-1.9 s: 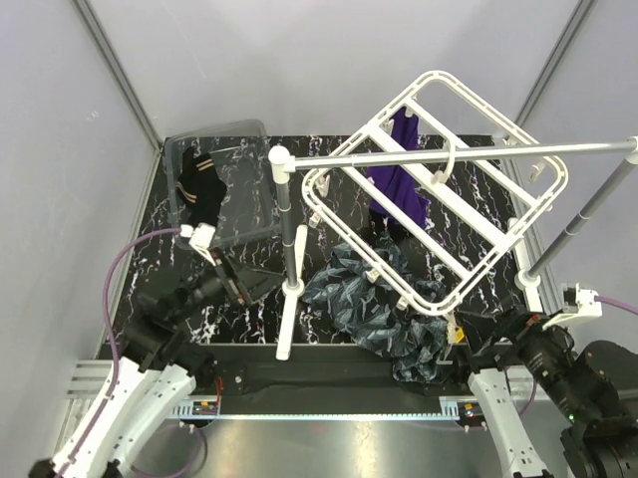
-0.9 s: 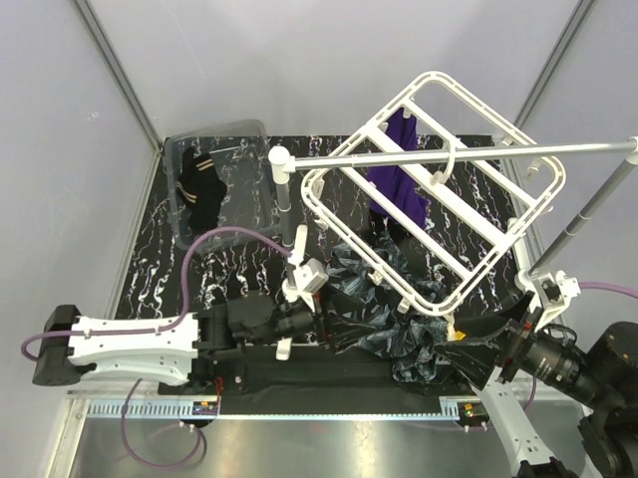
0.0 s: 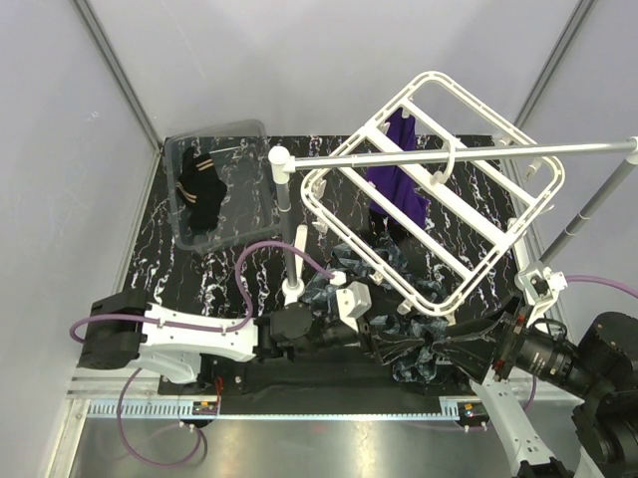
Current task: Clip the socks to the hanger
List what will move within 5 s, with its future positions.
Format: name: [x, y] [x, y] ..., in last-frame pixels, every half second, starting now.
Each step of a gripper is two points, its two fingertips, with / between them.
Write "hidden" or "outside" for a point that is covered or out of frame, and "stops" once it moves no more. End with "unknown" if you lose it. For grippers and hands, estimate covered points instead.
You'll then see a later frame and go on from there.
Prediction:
purple sock: [397, 176] [396, 178] [396, 180] [391, 179] [385, 178] stops
dark leaf-patterned cloth: [384, 309] [384, 309] [384, 310] [388, 311] [393, 311] [394, 311] [395, 312] stops
left gripper: [423, 340]/[423, 345] [431, 329]/[430, 334] [440, 322]/[440, 327] [408, 310]/[414, 328] [363, 296]/[380, 331] [367, 281]/[385, 322] [384, 275]/[399, 316] [394, 281]/[408, 313] [411, 299]/[412, 307] [423, 305]/[424, 313] [425, 313]/[427, 321]
right gripper: [446, 330]/[433, 346] [445, 327]/[434, 340] [448, 323]/[438, 334] [448, 311]/[443, 320] [448, 297]/[449, 303] [448, 292]/[451, 298] [449, 292]/[452, 298] [450, 294]/[453, 300] [453, 314]/[458, 321] [441, 322]/[437, 335] [435, 318]/[430, 331]

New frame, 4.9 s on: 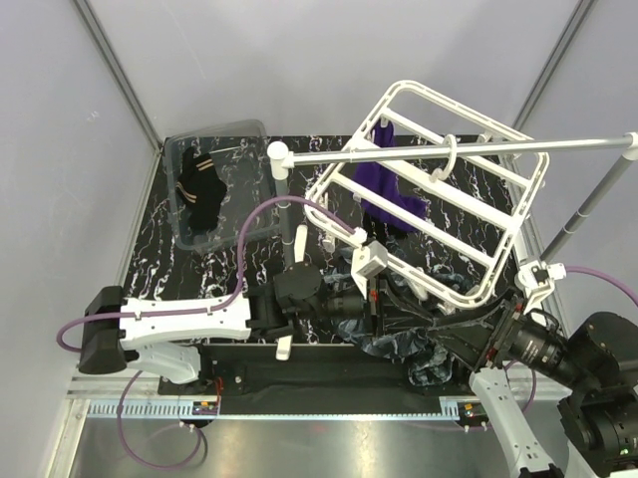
purple sock: [385, 182] [393, 176] stops
left gripper: [432, 316]/[433, 323] [382, 292]/[390, 313] [353, 265]/[367, 304] [365, 266]/[385, 301] [378, 271]/[396, 299] [390, 278]/[402, 297] [400, 291]/[407, 302] [406, 299]/[408, 305] [401, 293]/[402, 298] [402, 293]/[403, 298] [410, 296]/[411, 301]
right gripper: [435, 321]/[429, 334] [439, 303]/[438, 312] [440, 293]/[442, 299] [441, 294]/[442, 300] [443, 301]/[439, 311] [446, 312]/[435, 328] [440, 308]/[429, 324] [430, 290]/[427, 299] [425, 258]/[425, 263] [422, 248]/[423, 253] [421, 267]/[422, 272]

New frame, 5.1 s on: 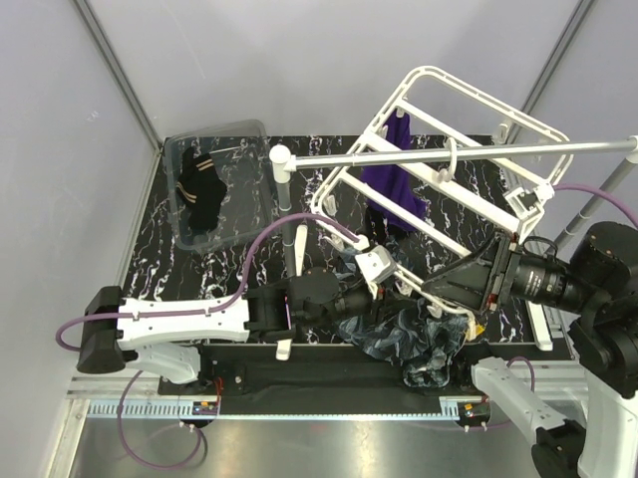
white clip hanger: [440, 190] [436, 191] [437, 193] [436, 196] [427, 193] [430, 189] [431, 187] [425, 190] stops
purple sock: [392, 176] [391, 177] [394, 174] [396, 171] [390, 172] [387, 175] [377, 180] [354, 189] [341, 193] stops
left gripper: [415, 298]/[415, 303] [402, 293]/[403, 298] [387, 288]/[388, 293] [372, 287]/[372, 293] [347, 283]/[349, 292] [324, 277]/[332, 293] [314, 271]/[327, 295] [324, 265]/[340, 299] [332, 262]/[348, 300] [336, 265]/[346, 294] [338, 268]/[344, 290]
right gripper: [422, 284]/[422, 289] [407, 253]/[407, 258] [384, 247]/[385, 252] [352, 251]/[353, 257] [341, 259]/[343, 266] [387, 249]/[390, 257] [417, 241]/[420, 250] [417, 237]/[420, 246] [405, 240]/[407, 251] [372, 255]/[366, 273] [348, 270]/[337, 290]

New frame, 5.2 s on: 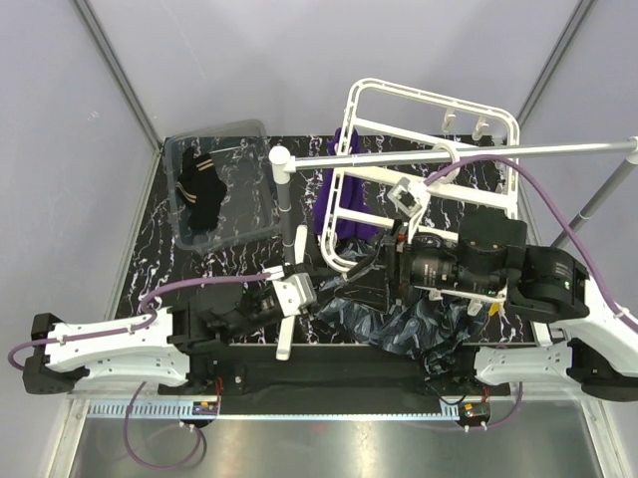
white clip hanger: [421, 189] [416, 193] [414, 191] [414, 187] [412, 180] [414, 169] [424, 167] [433, 167] [441, 167] stops
purple sock: [343, 191] [343, 192] [339, 192] [338, 192] [341, 187] [345, 181] [351, 179] [354, 179] stops
left gripper: [338, 270]/[343, 290] [345, 275]/[354, 292] [354, 280]/[361, 295] [363, 283]/[366, 297] [361, 277]/[365, 288] [360, 269]/[365, 281] [357, 265]/[366, 276] [348, 267]/[366, 283] [341, 266]/[352, 283] [341, 259]/[349, 271] [362, 263]/[364, 270]
right gripper: [346, 275]/[336, 292] [361, 299]/[356, 325] [367, 293]/[362, 313] [372, 282]/[367, 297] [370, 275]/[364, 286] [364, 264]/[357, 272] [357, 255]/[351, 262] [351, 251]/[346, 258] [357, 250]/[352, 257] [368, 255]/[364, 261] [375, 256]/[370, 262]

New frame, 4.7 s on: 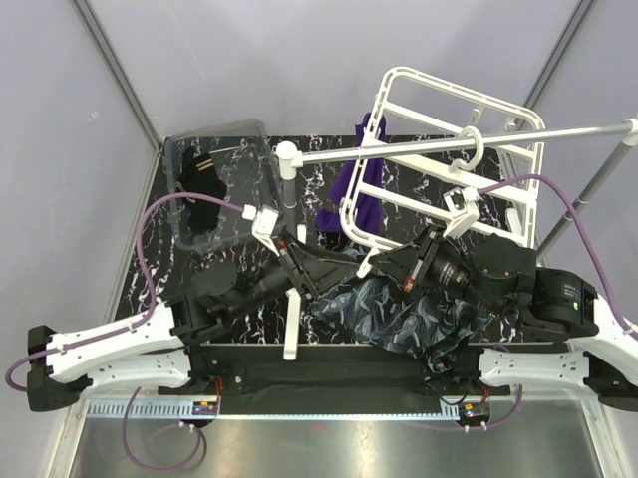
white clip hanger: [442, 171] [444, 171] [444, 171] [443, 170] [442, 167] [442, 164] stops
grey and white drying rack: [441, 200] [441, 200] [441, 200] [441, 200] [441, 199] [441, 199] [440, 192] [439, 186] stops
left gripper: [357, 260]/[359, 268] [367, 265]/[369, 272] [368, 267]/[371, 274] [371, 267]/[374, 274] [376, 266]/[378, 272] [380, 265]/[381, 271] [381, 264]/[383, 270] [383, 264]/[385, 270] [382, 264]/[384, 270] [372, 268]/[374, 278] [360, 268]/[363, 276]
right gripper: [374, 256]/[369, 262] [377, 257]/[372, 263] [377, 258]/[372, 264] [379, 258]/[374, 264] [385, 260]/[379, 266] [391, 266]/[379, 276] [390, 257]/[381, 265] [389, 250]/[383, 257] [385, 245]/[379, 251] stops

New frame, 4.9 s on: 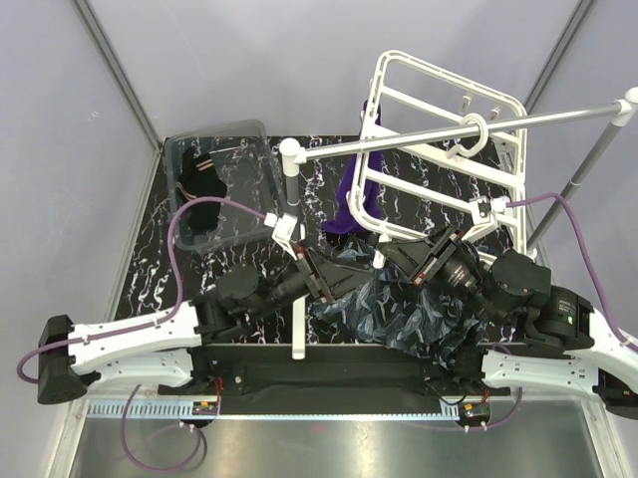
white clip hanger: [440, 159] [443, 159] [447, 159] [451, 160] [455, 161] [454, 161] [452, 161] [450, 161] stops
black sock with tan stripes: [206, 187] [206, 187] [206, 187] [206, 187] [206, 187] [207, 190] [219, 197] [233, 201] [238, 200] [237, 201] [239, 180]
black sock with tan stripes: [197, 192] [197, 192] [197, 192] [197, 192] [197, 192] [199, 195] [207, 203] [216, 210] stops
left gripper: [371, 268]/[374, 276] [289, 267]/[288, 277] [236, 225]/[232, 236] [235, 176]/[227, 183] [225, 170]/[214, 174] [220, 181]/[209, 186] [236, 196]/[222, 202] [248, 199]/[234, 205] [257, 193]/[243, 200] [256, 194]/[243, 200] [237, 173]/[231, 178]
right gripper: [383, 242]/[377, 248] [387, 246]/[381, 252] [393, 248]/[387, 254] [398, 250]/[392, 256] [400, 250]/[394, 256] [399, 249]/[393, 255] [396, 248]/[390, 254] [394, 248]/[388, 253] [393, 248]/[387, 254] [392, 248]/[386, 254] [388, 248]/[382, 254]

